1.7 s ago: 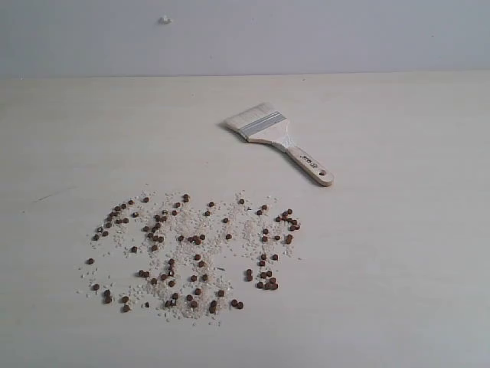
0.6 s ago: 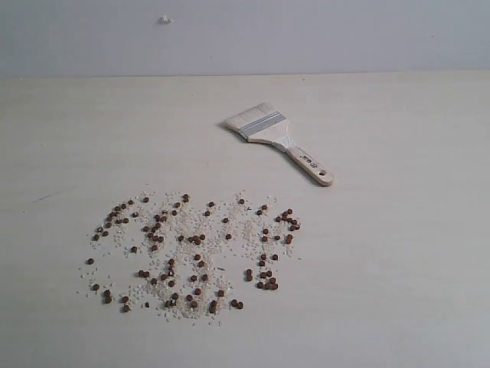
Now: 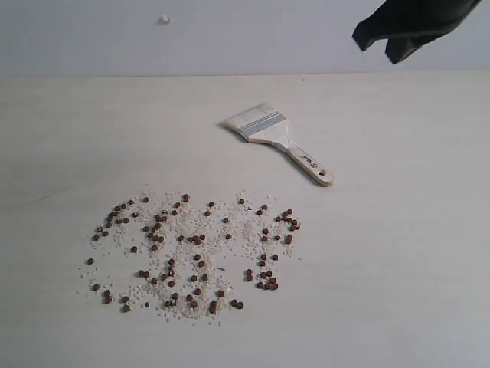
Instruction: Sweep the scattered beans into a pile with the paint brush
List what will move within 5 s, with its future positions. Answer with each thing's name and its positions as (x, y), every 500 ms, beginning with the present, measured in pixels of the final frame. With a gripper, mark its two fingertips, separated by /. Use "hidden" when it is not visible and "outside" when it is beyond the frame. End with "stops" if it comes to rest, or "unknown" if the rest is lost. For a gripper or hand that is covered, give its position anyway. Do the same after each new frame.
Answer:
wooden paint brush: (275, 140) (275, 140) (275, 140) (275, 140) (275, 140) (275, 140) (280, 138) (282, 132) (279, 127) (278, 124) (277, 121)
robot's right gripper: (390, 58)/(390, 57) (292, 129)/(316, 120) (276, 145)/(298, 132) (281, 150)/(302, 138) (279, 150)/(301, 138) (287, 164)/(308, 152) (302, 159)/(316, 151) (301, 148)/(315, 140) (294, 142)/(309, 135) (291, 128)/(306, 120) (290, 128)/(306, 120)

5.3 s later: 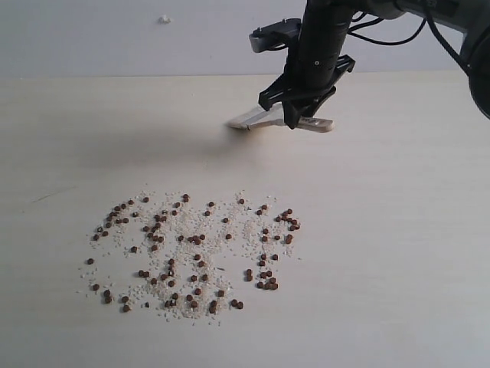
wooden paint brush: (277, 119) (276, 110) (276, 110) (274, 110) (273, 110) (269, 102) (263, 84) (222, 66) (192, 74) (193, 92) (198, 100)
robot's left gripper: outside (210, 90)/(235, 146) (239, 91)/(267, 140) (244, 88)/(271, 137) (254, 96)/(275, 136) (263, 115)/(268, 125) (260, 104)/(264, 112) (211, 69)/(217, 74) (168, 91)/(172, 94) (184, 116)/(185, 122) (185, 123)/(185, 129)
robot's right gripper: (291, 123)/(306, 115) (285, 107)/(301, 99) (285, 107)/(301, 99) (285, 107)/(301, 100) (285, 107)/(301, 100) (283, 103)/(299, 96) (286, 24)/(327, 5) (322, 3)/outside (231, 103)/(257, 94) (232, 93)/(245, 73) (212, 73)/(223, 55)

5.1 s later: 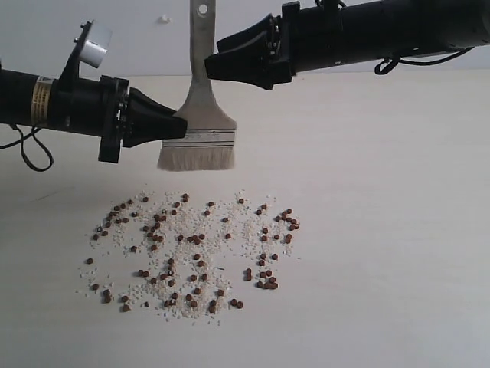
wooden paint brush: (199, 102) (207, 96) (215, 89) (230, 79) (277, 48) (310, 18) (289, 21) (283, 22) (284, 28) (288, 35) (301, 75)
robot's left gripper: (192, 126)/(193, 132) (204, 110)/(205, 116) (209, 110)/(211, 116) (205, 92)/(213, 121) (163, 84)/(163, 85) (26, 44)/(26, 44) outside outside outside stops
robot's right gripper: (207, 68)/(219, 52) (198, 61)/(208, 47) (200, 52)/(203, 48) (207, 42)/(210, 39) (267, 20)/(273, 16) outside outside outside outside outside outside

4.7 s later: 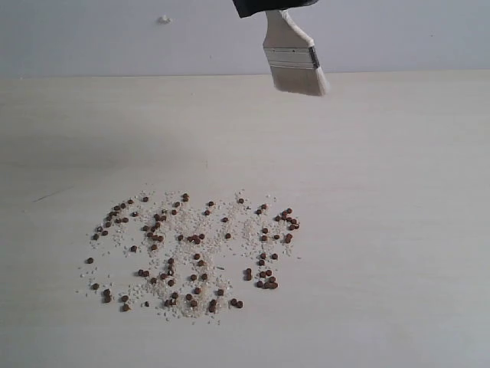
wooden paint brush: (289, 38) (308, 100) (319, 160) (288, 176) (252, 174) (260, 149) (247, 148) (208, 169) (224, 132) (301, 145) (288, 199)
robot's right gripper: outside (313, 43)/(322, 38) (300, 126)/(309, 122) (266, 149)/(274, 145) (237, 140)/(245, 137) (247, 100)/(255, 97) (230, 116)/(237, 111) (180, 152)/(186, 145) (180, 114)/(187, 108) (317, 102)/(326, 97) (275, 165)/(284, 161)

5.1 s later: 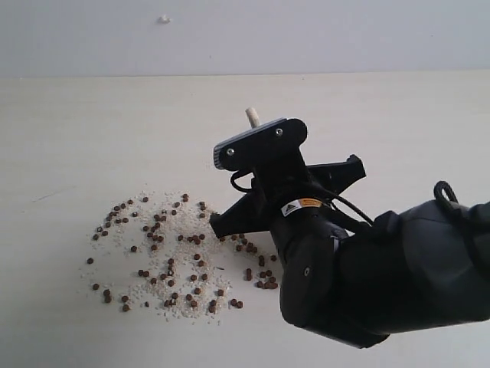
wooden paint brush: (280, 211) (220, 184) (239, 167) (253, 190) (226, 228) (186, 237) (147, 246) (105, 263) (139, 276) (183, 284) (181, 263)
brown beans and white grains: (183, 255) (179, 255) (177, 255) (173, 255) (168, 255) (166, 255) (163, 255) stops
robot's right gripper: (268, 171)/(277, 167) (201, 159)/(211, 157) (242, 114)/(252, 111) (256, 185)/(266, 182) (218, 179)/(228, 178) (212, 142)/(222, 141) (84, 130)/(95, 121) (4, 253)/(10, 238) (79, 267)/(81, 257) (140, 270)/(141, 262) (143, 239)/(144, 232)

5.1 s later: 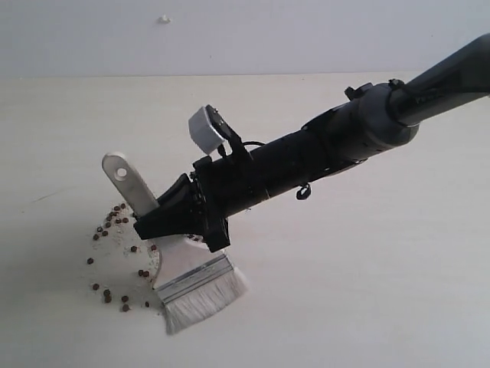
wooden paint brush: (178, 257) (161, 195) (165, 169) (96, 232) (72, 249) (134, 157) (42, 188) (48, 239) (64, 237) (102, 218) (145, 195)
brown beans and white grains: (162, 254) (157, 241) (157, 241) (157, 241) (157, 241) (157, 241) (157, 241) (157, 241) (157, 241) (159, 241) (162, 240)
robot's right gripper: (139, 231)/(140, 225) (125, 174)/(126, 168) (121, 142)/(123, 137) (27, 218)/(33, 211) outside/(2, 235) (93, 112)/(103, 107) (16, 109)/(31, 103) (32, 190)/(45, 187) (55, 191)/(67, 189) (87, 180)/(98, 179) (141, 154)/(151, 153)

